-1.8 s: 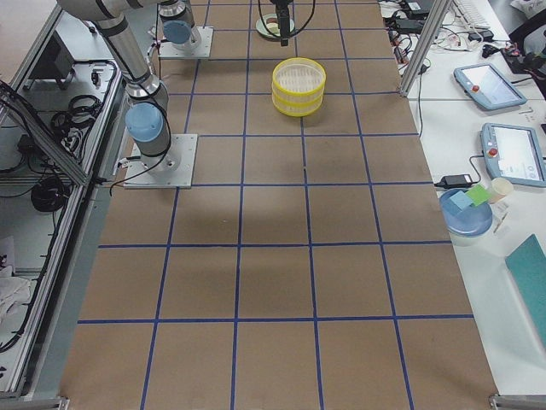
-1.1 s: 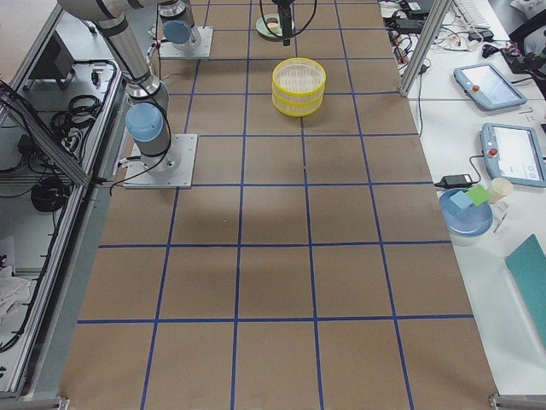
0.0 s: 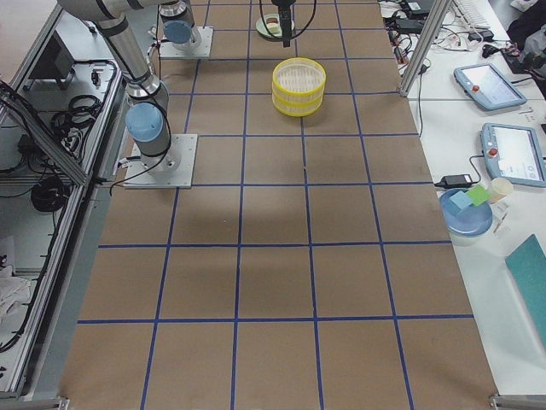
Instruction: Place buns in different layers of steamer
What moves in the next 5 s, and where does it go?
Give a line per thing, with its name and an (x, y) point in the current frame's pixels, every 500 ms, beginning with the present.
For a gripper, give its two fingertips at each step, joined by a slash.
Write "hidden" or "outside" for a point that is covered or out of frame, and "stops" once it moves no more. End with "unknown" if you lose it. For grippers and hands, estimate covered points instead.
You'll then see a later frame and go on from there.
yellow upper steamer layer: (299, 81) (299, 81) (299, 81) (298, 81) (297, 82) (295, 71) (292, 52) (289, 53) (285, 56) stops
robot's left gripper: outside outside outside (279, 8)/(283, 17) (278, 14)/(280, 23) (278, 21)/(278, 29) (278, 23)/(277, 31) (278, 25)/(277, 33) (277, 27)/(277, 33) (277, 30)/(277, 32) (279, 29)/(279, 29)
robot's right gripper: (285, 31)/(287, 47) (286, 38)/(288, 54) (300, 65)/(302, 81) (299, 86)/(300, 101) (297, 97)/(297, 101) (296, 90)/(297, 92) (292, 67)/(292, 69) (281, 62)/(281, 63) (281, 70)/(281, 71) (282, 74)/(282, 76) (281, 74)/(281, 76)

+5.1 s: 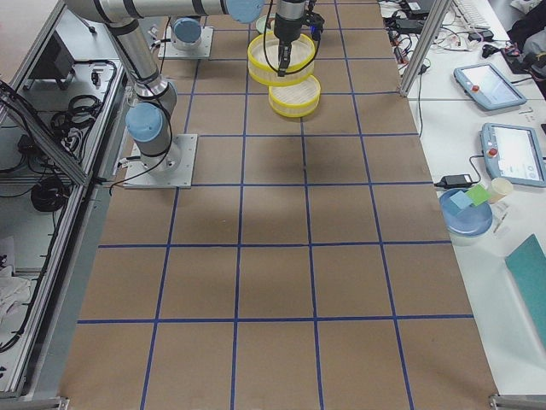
yellow upper steamer layer: (282, 58) (282, 58) (282, 58) (282, 58) (282, 58) (283, 59) (289, 61) (294, 64) (296, 70) (298, 75) (299, 80)
robot's left gripper: (281, 27)/(281, 28) (293, 22)/(293, 22) (304, 27)/(304, 28) (310, 42)/(310, 42) (309, 57)/(309, 57) (308, 65)/(309, 65) (311, 48)/(314, 53) (305, 21)/(310, 29) (290, 7)/(295, 16) (276, 12)/(282, 21) (270, 17)/(275, 27)
robot's right gripper: (281, 74)/(281, 76) (281, 75)/(281, 76) (281, 75)/(281, 76) (281, 75)/(281, 76) (281, 75)/(281, 76) (281, 75)/(281, 77) (282, 75)/(282, 77) (295, 80)/(295, 81) (297, 85)/(298, 86) (300, 89)/(300, 90) (300, 94)/(300, 95)

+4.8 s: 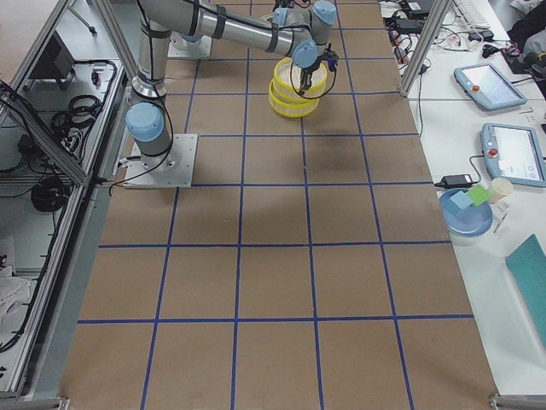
brown bun: hidden hidden hidden hidden hidden hidden (307, 25) (306, 44) (302, 59) (304, 69) (307, 79)
robot's left gripper: (272, 15)/(278, 25) (269, 19)/(274, 29) (272, 25)/(275, 30) (282, 21)/(283, 22) (295, 12)/(296, 13) (303, 10)/(304, 11) (311, 26)/(312, 27) (308, 45)/(310, 46) (304, 60)/(305, 60) (298, 59)/(308, 60) (310, 39)/(318, 38)
robot's right gripper: (301, 93)/(301, 94) (297, 96)/(297, 98) (297, 96)/(297, 98) (297, 98)/(297, 99) (298, 86)/(299, 96) (291, 48)/(291, 64) (284, 40)/(283, 56) (283, 41)/(282, 56) (282, 41)/(282, 56) (283, 41)/(282, 56) (290, 39)/(290, 55)

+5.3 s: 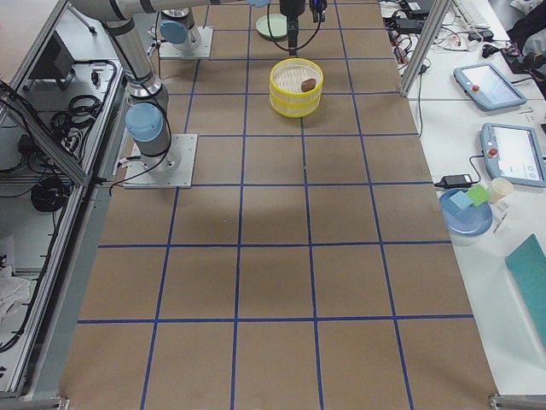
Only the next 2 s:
robot's left gripper: (315, 25)/(321, 24) outside/(306, 6) outside outside outside

